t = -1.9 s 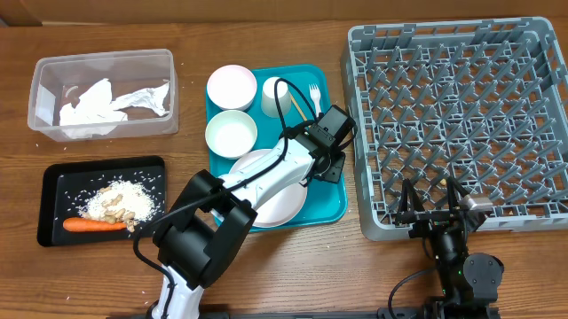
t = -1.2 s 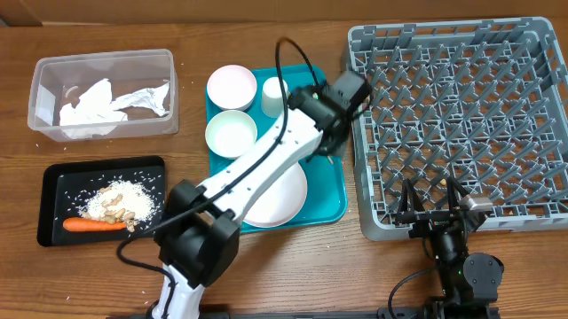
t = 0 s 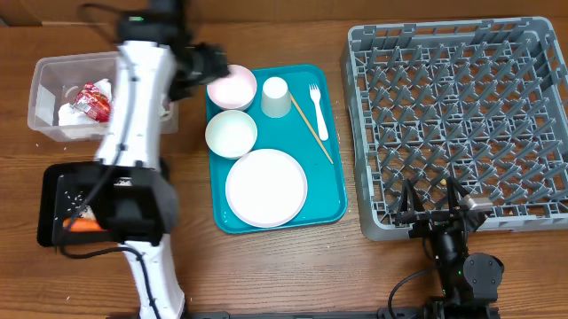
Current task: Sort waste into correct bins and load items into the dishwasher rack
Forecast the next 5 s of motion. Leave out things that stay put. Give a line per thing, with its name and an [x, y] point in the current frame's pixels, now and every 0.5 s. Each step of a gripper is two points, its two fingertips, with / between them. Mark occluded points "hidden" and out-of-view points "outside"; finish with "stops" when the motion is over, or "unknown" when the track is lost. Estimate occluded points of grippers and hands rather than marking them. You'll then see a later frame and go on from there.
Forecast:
white cup: [275, 97] [275, 97] [275, 97] [275, 97] [275, 97] [275, 97] [275, 97] hidden hidden [275, 97] [343, 106]
robot's left gripper: [199, 91]/[236, 74] [254, 96]/[296, 96] [89, 102]/[137, 70] [72, 130]/[109, 91] stops
robot's right gripper: [407, 180]/[448, 178] [407, 180]/[448, 178] [407, 180]/[448, 178] [407, 180]/[448, 178] [406, 180]/[448, 178] [396, 197]/[408, 178] [416, 149]/[441, 129] [258, 88]/[303, 75] [251, 81]/[290, 72] [256, 98]/[291, 89] [276, 80]/[301, 76]

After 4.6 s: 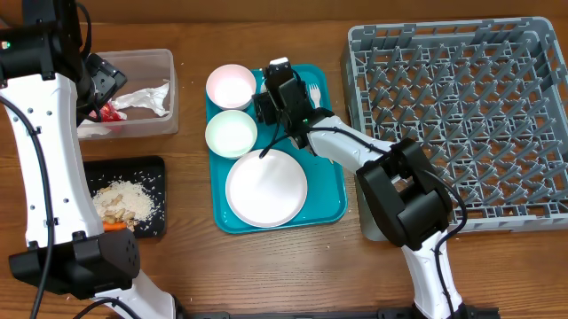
white cup: [275, 97] [360, 108] [444, 118] [529, 128] stops
white bowl: [231, 134] [231, 134] [231, 134] [231, 134] [231, 134] [231, 134] [232, 133] [235, 131] [245, 121] [306, 77] [423, 61]
robot's right gripper: [260, 97]/[289, 90] [290, 60]/[317, 58] [526, 53]/[556, 69] [522, 71]/[562, 98] [340, 60]/[381, 61] [227, 138]/[256, 128] [199, 163]/[227, 146] [211, 168]/[229, 153] [221, 150]/[222, 150] [301, 55]/[302, 55] [428, 54]/[428, 55]

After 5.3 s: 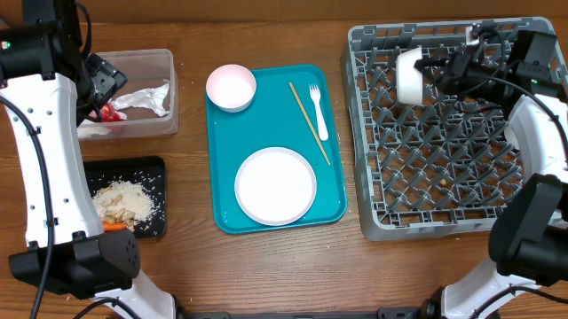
white bowl: [409, 76] [409, 81] [437, 79] [435, 77] [429, 80] [492, 77] [512, 81] [479, 92] [433, 94] [409, 93] [411, 99]
robot's right gripper: [414, 65]/[414, 65] [414, 68]/[414, 68] [462, 62]/[465, 69] [461, 87]/[470, 97] [449, 97]/[449, 98] [558, 89]/[559, 89] [504, 100]/[504, 100] [486, 104]/[487, 104] [418, 93]/[434, 97] [403, 55]/[414, 59] [424, 85]/[424, 86]

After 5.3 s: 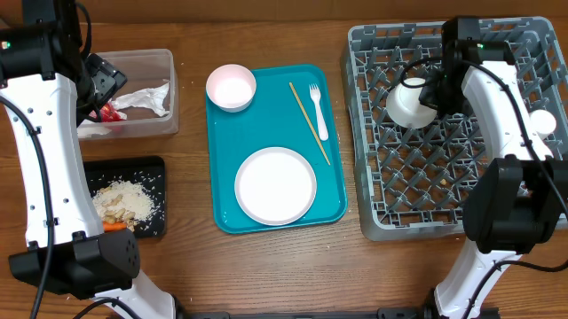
pink bowl: [232, 88] [232, 88] [247, 100] [264, 113] [276, 117] [277, 117] [278, 118] [296, 116] [393, 74] [439, 93] [455, 127]
robot's right gripper: [440, 106]/[440, 106] [307, 42]/[342, 49] [237, 97]/[264, 100] [269, 113]/[289, 115] [281, 83]/[305, 84] [250, 117]/[269, 111] [256, 125]/[262, 123] [261, 125]/[262, 125] [380, 55]/[380, 55] [451, 75]/[451, 76] [478, 112]/[477, 117]

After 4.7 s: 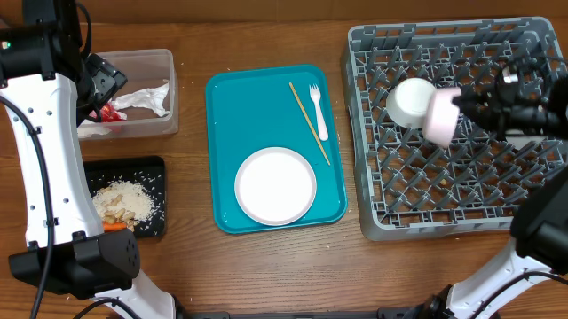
pink bowl: [441, 116] [467, 136] [473, 153] [473, 163] stops
pale pink plate: [275, 186] [275, 186] [275, 186] [275, 186] [275, 186] [275, 186] [275, 186] [275, 186] [345, 134] [490, 47] [531, 40]
robot's right gripper: [452, 101]/[452, 102] [495, 113]/[491, 124] [545, 125]/[549, 140] [434, 99]/[453, 110] [274, 156]/[315, 154] [285, 176]/[320, 173] [298, 191]/[326, 189] [312, 191]/[312, 191] [366, 123]/[367, 123] [566, 43]/[566, 43] outside

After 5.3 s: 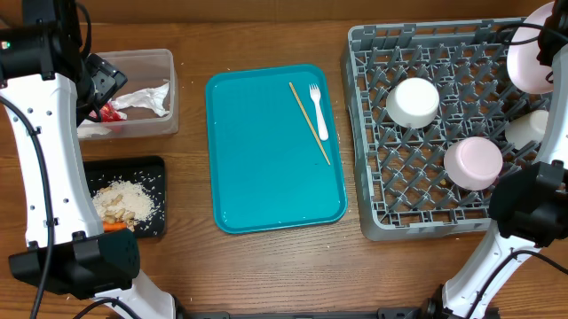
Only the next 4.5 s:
pale pink plate: [541, 48] [507, 61] [500, 72] stops
wooden chopstick: [309, 123] [309, 123] [309, 123] [309, 123] [309, 123] [309, 123] [303, 126] [294, 130] [282, 134] [284, 134]
robot's right gripper: outside [553, 71]/[553, 71] [501, 61]/[536, 68] [377, 37]/[420, 45] [278, 106]/[316, 97] [286, 114]/[314, 108] [286, 131]/[313, 124] [292, 142]/[299, 140] [284, 154]/[288, 152] [287, 154]/[288, 154]

